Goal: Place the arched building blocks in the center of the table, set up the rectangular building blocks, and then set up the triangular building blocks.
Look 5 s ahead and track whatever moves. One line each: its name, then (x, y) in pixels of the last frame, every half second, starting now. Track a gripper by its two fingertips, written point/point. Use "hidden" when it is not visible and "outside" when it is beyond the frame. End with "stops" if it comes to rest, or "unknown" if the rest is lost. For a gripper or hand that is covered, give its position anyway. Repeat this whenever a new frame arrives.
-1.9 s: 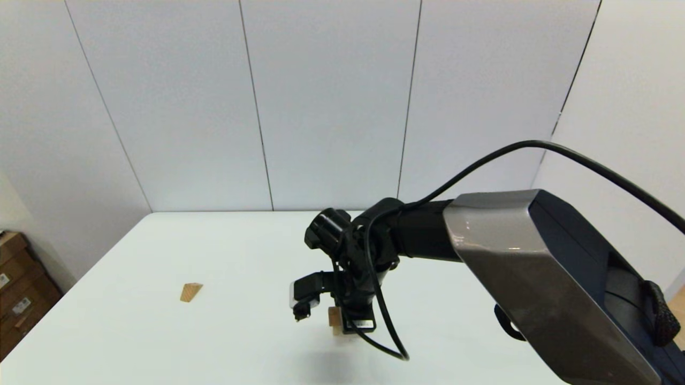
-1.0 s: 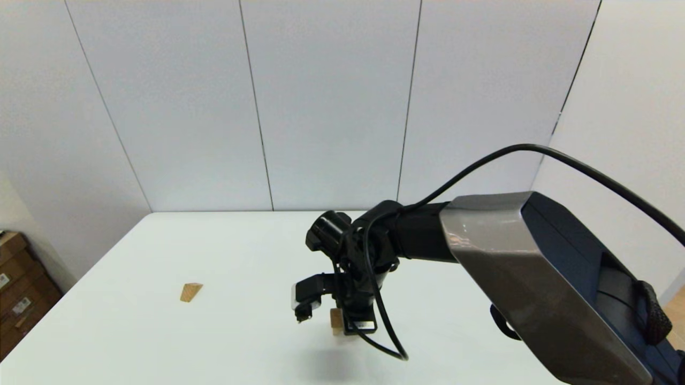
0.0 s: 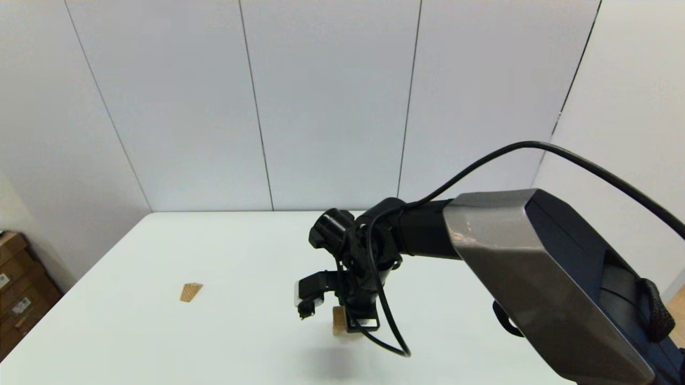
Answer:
robot's right gripper: (351, 319)/(350, 307) (350, 320)/(348, 308) (349, 321)/(347, 309) (348, 321)/(347, 310) (349, 321)/(347, 309) (349, 320)/(348, 308) (349, 319)/(348, 307) (350, 319)/(348, 307) (351, 330)/(347, 298) (355, 312)/(354, 269) (384, 242)/(401, 199)

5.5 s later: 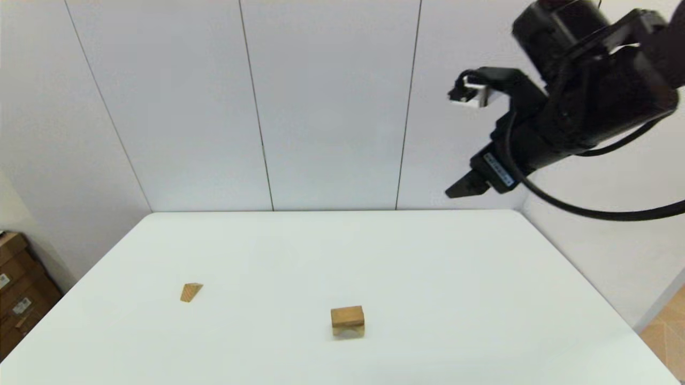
robot's right gripper: (461, 187)/(501, 154) (609, 181)/(674, 157) (655, 239)/outside outside outside outside outside outside outside outside outside

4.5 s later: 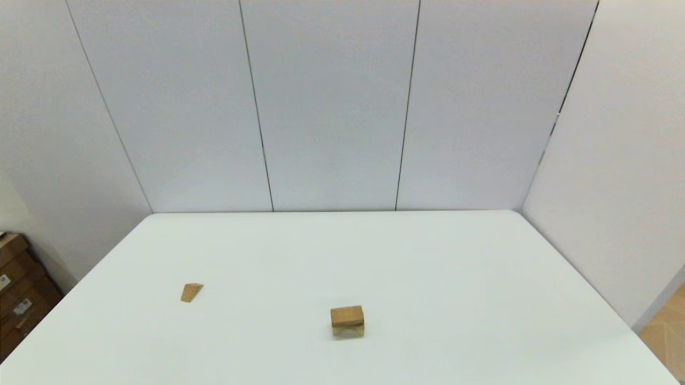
robot's left gripper: outside outside outside outside outside outside outside/(59, 327) (65, 269)/(129, 272) (113, 265)/(161, 275) (141, 282)/(182, 291) (158, 281)/(196, 289)

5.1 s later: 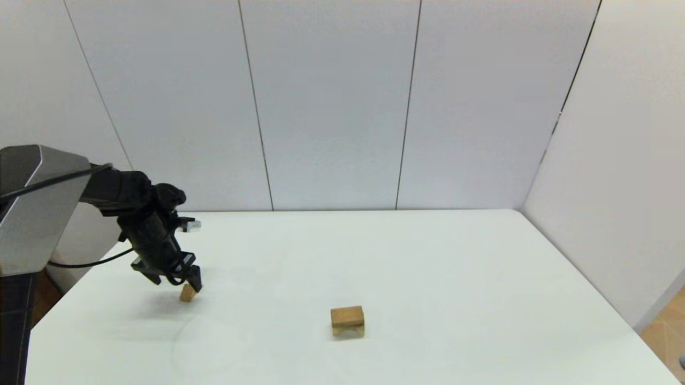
triangular wooden block: (190, 292) (190, 292) (189, 292) (190, 284) (196, 274) (225, 267) (277, 277) (320, 293) (337, 309) (345, 304) (345, 308)
robot's left gripper: (160, 282)/(198, 290) (164, 285)/(201, 293) (174, 288)/(194, 292) (181, 290)/(188, 292) (192, 272)/(198, 275) (219, 267)/(222, 273) (275, 272)/(277, 281) (318, 290)/(319, 300) (334, 306)/(335, 316) (342, 298)/(342, 308) (342, 303)/(342, 313)

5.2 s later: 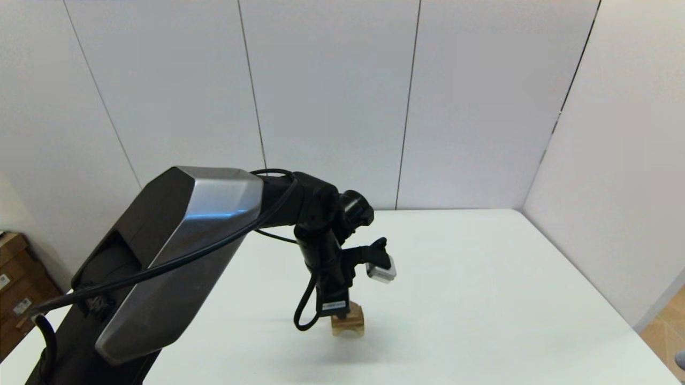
robot's left gripper: (341, 304)/(342, 314) (339, 303)/(339, 313) (343, 307)/(344, 317) (344, 308)/(345, 318) (344, 307)/(345, 317) (341, 305)/(342, 315) (341, 306)/(342, 316) (342, 305)/(342, 316) (342, 301)/(344, 319) (341, 289)/(345, 326) (301, 226)/(314, 265)

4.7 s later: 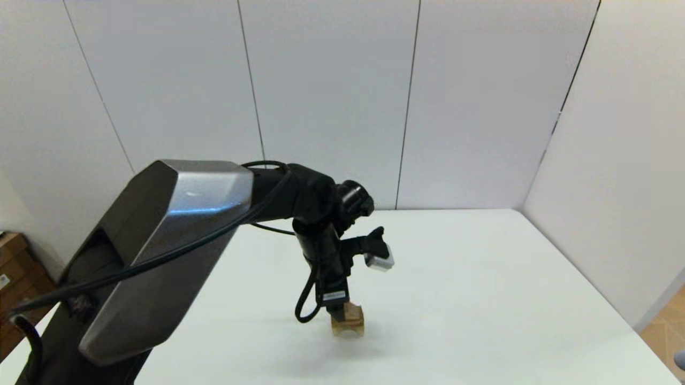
robot's left gripper: (335, 276)/(340, 315) (273, 196)/(294, 234) (137, 127)/(192, 162) outside outside outside outside outside outside outside outside

